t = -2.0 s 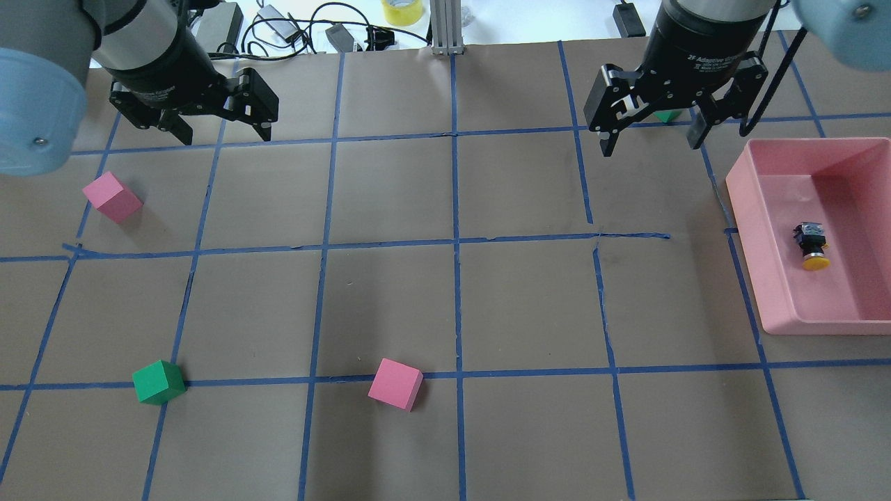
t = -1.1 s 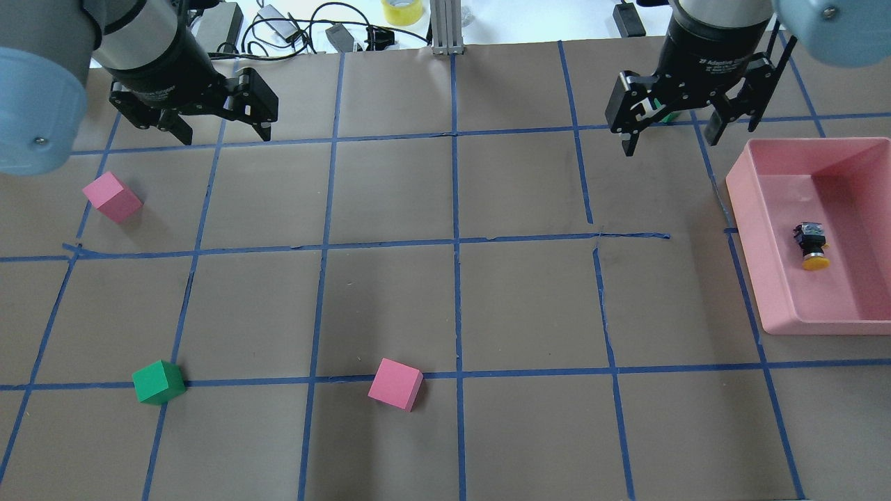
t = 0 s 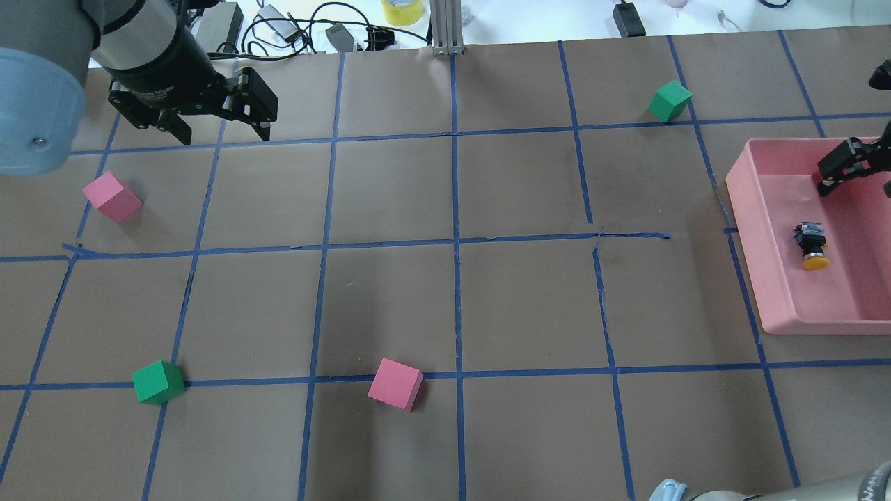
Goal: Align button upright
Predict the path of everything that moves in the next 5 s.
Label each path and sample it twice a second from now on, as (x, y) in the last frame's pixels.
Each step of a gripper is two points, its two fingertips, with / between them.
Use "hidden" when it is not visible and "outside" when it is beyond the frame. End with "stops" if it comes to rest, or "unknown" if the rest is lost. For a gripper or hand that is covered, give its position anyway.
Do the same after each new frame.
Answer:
robot's right gripper: (824, 191)/(886, 192) (833, 206)/outside (819, 219)/(876, 223) (808, 225)/(863, 229) (798, 225)/(852, 229) (795, 227)/(847, 231) (792, 221)/(843, 225) (788, 220)/(839, 223) (787, 227)/(837, 229) (785, 236)/(836, 238) (788, 242)/(825, 243)

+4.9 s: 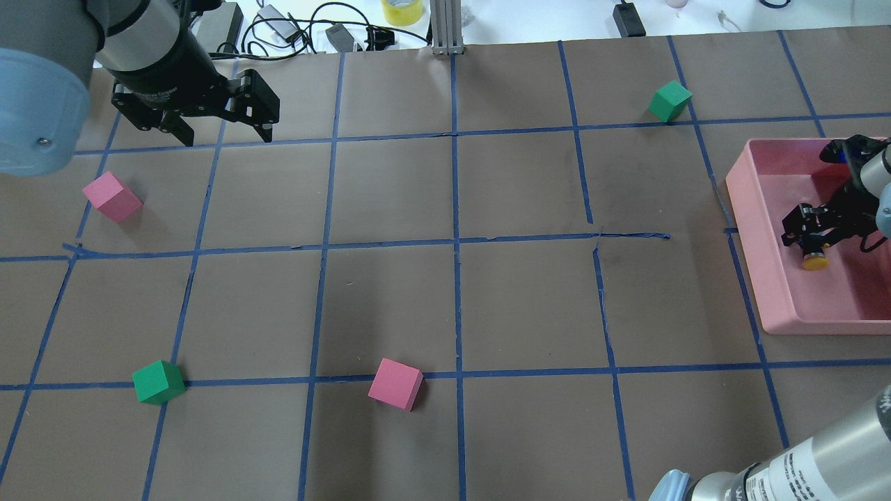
yellow-capped black push button: (812, 245) (813, 244) (803, 216) (793, 185) (782, 154) (685, 156) (581, 160) (493, 188) (446, 218) (442, 233) (445, 243)
robot's left gripper: (195, 141)/(267, 136) (193, 139)/(265, 134) (185, 136)/(258, 131) (180, 130)/(255, 125) (186, 133)/(260, 127) (186, 137)/(260, 131) (193, 132)/(267, 124) (204, 134)/(276, 125) (205, 137)/(276, 128) stops
robot's right gripper: (786, 240)/(830, 242) (797, 241)/(818, 241) (811, 227)/(834, 227) (826, 183)/(851, 182) (761, 148)/(786, 143) (657, 130)/(683, 126) (561, 146)/(586, 144) (475, 180)/(498, 179) (433, 212)/(454, 210) (431, 226)/(451, 223) (434, 239)/(455, 236)

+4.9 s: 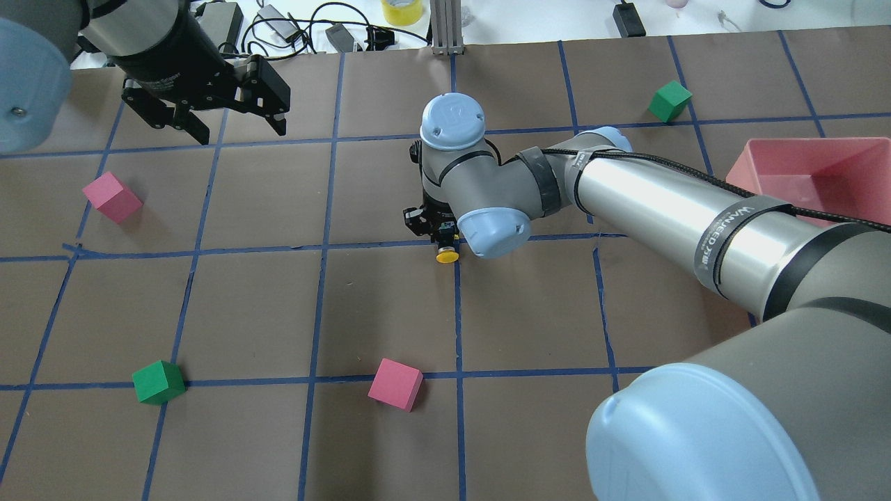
robot's left gripper: (210, 139)/(281, 130) (214, 144)/(284, 135) (232, 165)/(301, 151) (275, 212)/(342, 198) (333, 251)/(392, 239) (364, 250)/(418, 243) (381, 237)/(432, 231) (410, 246)/(460, 242) (417, 251)/(464, 248) (422, 254)/(461, 251) (432, 253)/(451, 251)
robot's right gripper: (434, 236)/(454, 233) (431, 241)/(456, 237) (423, 223)/(471, 217) (491, 187)/(545, 183) (554, 168)/(621, 162) (571, 154)/(644, 146) (577, 148)/(651, 142) (578, 151)/(652, 146) stops

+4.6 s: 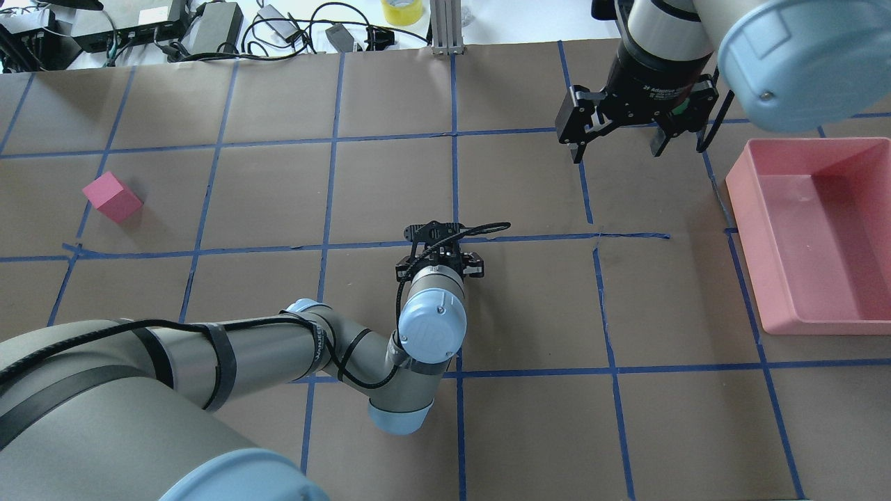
yellow-capped black push button: hidden hidden hidden (423, 192) (426, 186) (441, 196) (451, 209) (454, 215) stops
robot's left gripper: (426, 254)/(458, 252) (432, 251)/(451, 249) (431, 221)/(449, 217) (412, 204)/(429, 196) (420, 196)/(435, 182) (442, 211)/(452, 195) (454, 221)/(462, 205) (456, 226)/(465, 210) (452, 231)/(465, 206) (429, 216)/(452, 176) (393, 182)/(427, 142)

